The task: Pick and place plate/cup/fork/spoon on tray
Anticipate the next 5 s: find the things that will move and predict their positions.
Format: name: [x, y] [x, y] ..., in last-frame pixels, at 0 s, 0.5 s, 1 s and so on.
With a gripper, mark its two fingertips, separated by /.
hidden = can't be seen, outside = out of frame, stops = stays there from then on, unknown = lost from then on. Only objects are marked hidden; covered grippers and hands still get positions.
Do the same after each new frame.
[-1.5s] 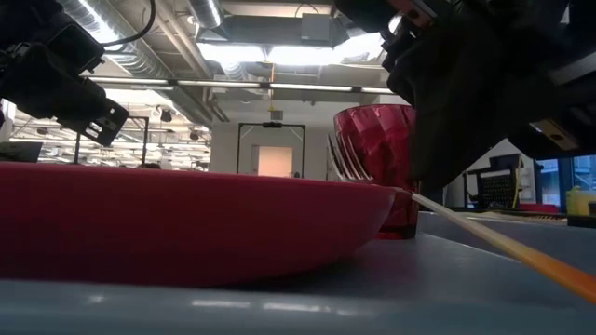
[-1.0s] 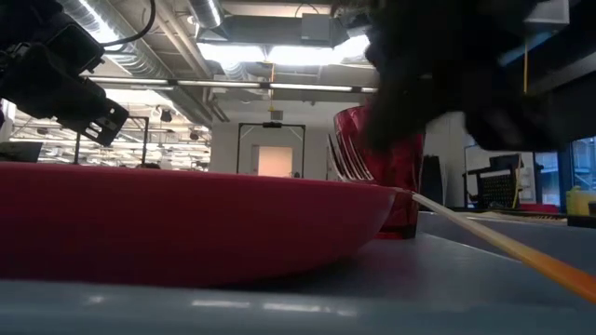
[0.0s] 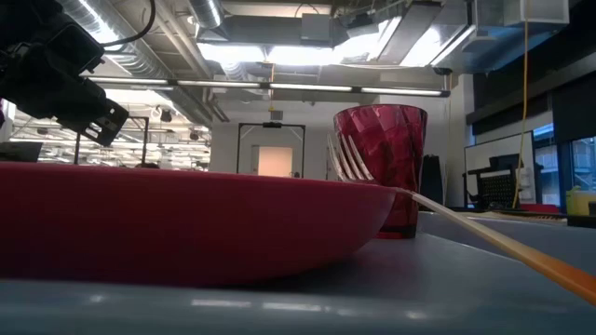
red plate: [182, 224] [182, 224] [182, 224] [182, 224] [182, 224] [204, 224] [212, 224] [212, 224] [193, 224] [174, 223] [174, 223]
fork with orange handle: [462, 221] [462, 221] [462, 221] [462, 221] [462, 221] [490, 248] [501, 259] stops
right gripper: outside outside [284, 139]/[300, 146] [320, 168]/[335, 171] [348, 193]/[363, 193] [364, 160]/[375, 161] [439, 154]/[450, 155] [470, 184]/[483, 185] [421, 209]/[433, 210] [407, 198]/[417, 199] [445, 170]/[455, 171]

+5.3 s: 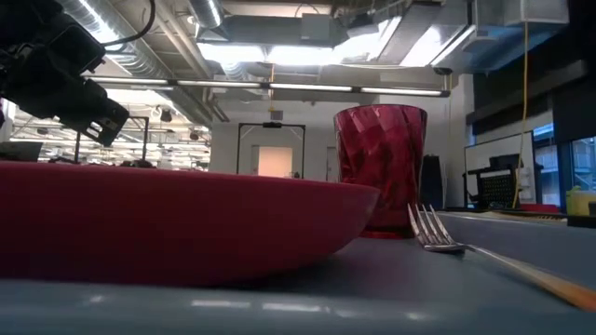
red plate: [174, 223] [174, 223] [174, 223] [174, 223] [174, 223] [174, 223] [174, 223] [174, 223] [159, 223] [130, 221] [130, 221]
red translucent cup: [380, 170] [380, 170] [373, 170] [357, 170] [340, 169] stops
right gripper: outside outside [483, 179]/[493, 179] [451, 183]/[460, 183] [418, 188]/[427, 188] outside outside [406, 221]/[419, 223] [401, 199]/[413, 201] [391, 157]/[401, 158] outside

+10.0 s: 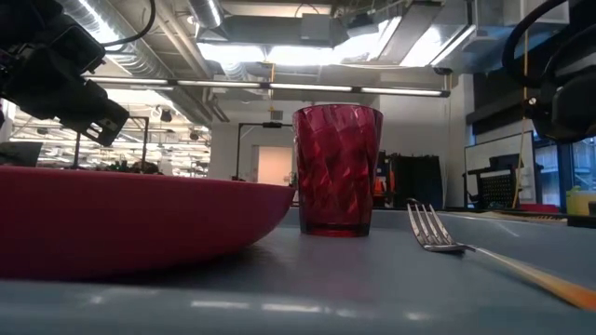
spoon with orange handle: hidden hidden hidden [531, 147] [495, 139] [442, 241] [452, 255] [385, 260] [386, 260] [386, 260] [422, 262]
right gripper: outside outside outside [544, 154]/[559, 157] [456, 149]/[477, 154] [375, 229]/[397, 232] [389, 234]/[419, 232] [362, 236]/[397, 235] [352, 241]/[375, 242] [342, 247]/[354, 248] [368, 247]/[382, 249]

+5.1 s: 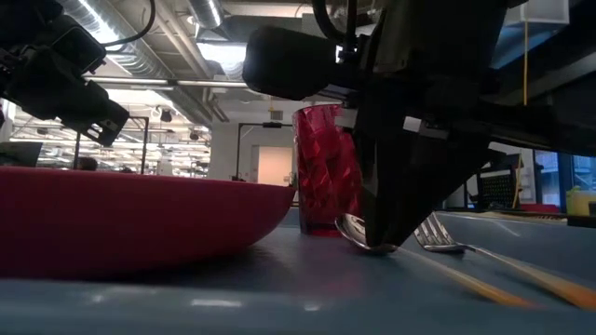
right gripper: [373, 247]/[387, 249] [375, 221]/[392, 225] [411, 243]/[429, 248] [446, 265]/[467, 271] [470, 283]/[493, 290] [458, 288]/[480, 294] [450, 274]/[470, 279] [485, 282]/[512, 292] [529, 297]/[567, 312] [531, 293]/[572, 308] [537, 292]/[577, 306]

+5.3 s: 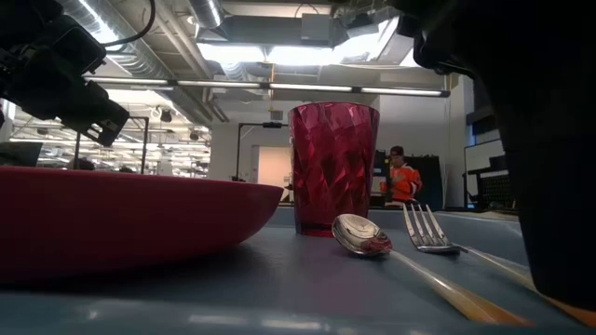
right gripper: [554, 298]/[590, 311] [562, 318]/[594, 328] [512, 310]/[543, 319] [477, 305]/[508, 314] [500, 315]/[535, 323] [522, 324]/[562, 331] [493, 293]/[527, 298] [431, 234]/[451, 238] [391, 206]/[404, 208] [387, 222]/[399, 225] [383, 238]/[394, 241]

